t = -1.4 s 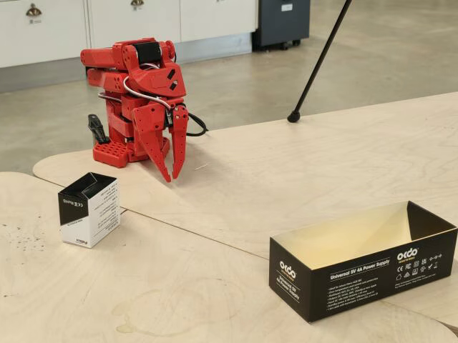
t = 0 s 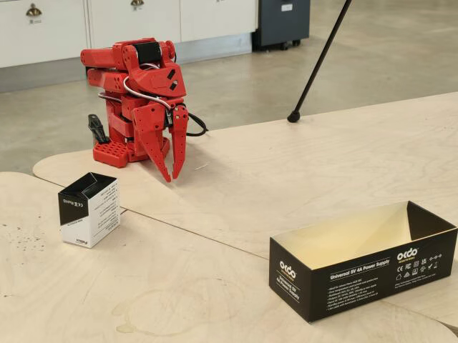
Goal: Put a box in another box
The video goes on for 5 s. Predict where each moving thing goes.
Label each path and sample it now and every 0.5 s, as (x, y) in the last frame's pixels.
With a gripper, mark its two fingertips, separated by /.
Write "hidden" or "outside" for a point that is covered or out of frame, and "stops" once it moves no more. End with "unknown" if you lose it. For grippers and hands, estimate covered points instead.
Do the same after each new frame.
small black and white box: (89, 210) (89, 210) (89, 210) (89, 210) (89, 210) (89, 210) (89, 210) (89, 210) (89, 210) (85, 209) (100, 190)
red robot gripper: (170, 182)/(175, 179) (170, 182)/(175, 179) (170, 182)/(175, 179) (178, 176)/(189, 173) (176, 128)/(198, 117) (127, 111)/(167, 104) (79, 139)/(137, 132) (57, 172)/(119, 169) (55, 198)/(118, 195) (60, 208)/(115, 209) (78, 189)/(123, 192)

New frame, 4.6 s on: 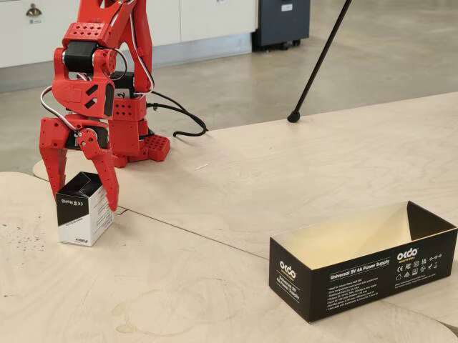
small black and white box: (84, 209) (104, 185) (145, 144) (278, 101) (339, 136) (349, 173) (359, 224) (361, 234) stops
red robot gripper: (61, 209)/(114, 211) (83, 184)/(125, 187) (122, 141)/(157, 144) (256, 104)/(291, 94) (317, 145)/(351, 131) (327, 178)/(363, 166) (318, 206)/(362, 180) (289, 161)/(342, 126) (200, 113)/(215, 106) (173, 174)/(179, 171) (166, 179)/(172, 176)

